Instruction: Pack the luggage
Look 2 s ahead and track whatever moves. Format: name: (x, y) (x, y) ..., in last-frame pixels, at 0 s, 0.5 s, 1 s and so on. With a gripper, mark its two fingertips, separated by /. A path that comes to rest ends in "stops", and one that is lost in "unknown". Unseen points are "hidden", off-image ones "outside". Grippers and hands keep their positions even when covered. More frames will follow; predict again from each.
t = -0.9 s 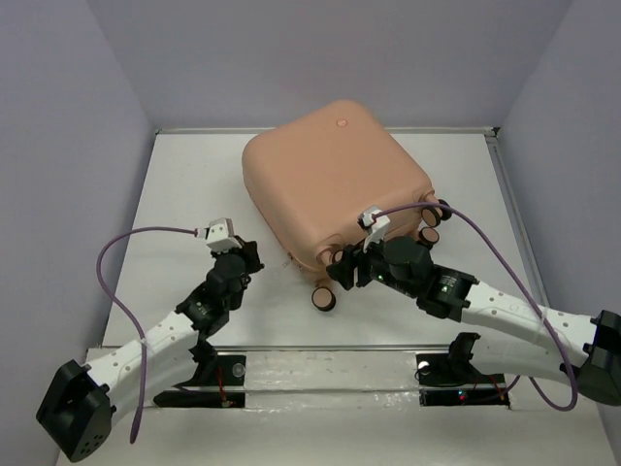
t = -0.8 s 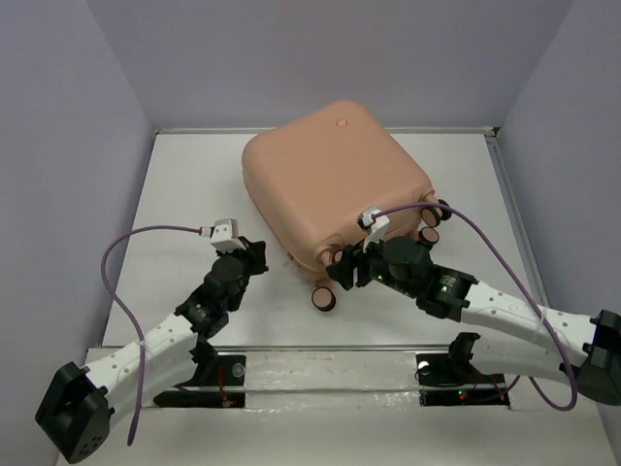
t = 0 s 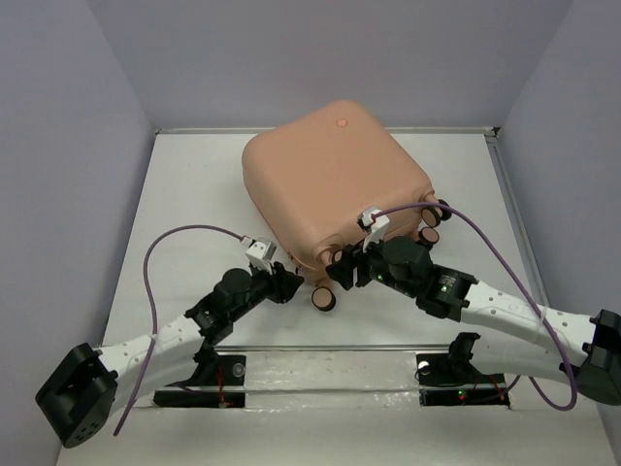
robot's left gripper: (293, 273)/(303, 277) (299, 265)/(303, 267) (289, 259)/(289, 259) (258, 244)/(279, 241) (218, 212)/(243, 209)
robot's right gripper: (327, 265)/(342, 255) (326, 265)/(342, 254) (326, 265)/(341, 255) (318, 269)/(333, 257) (318, 261)/(343, 239)

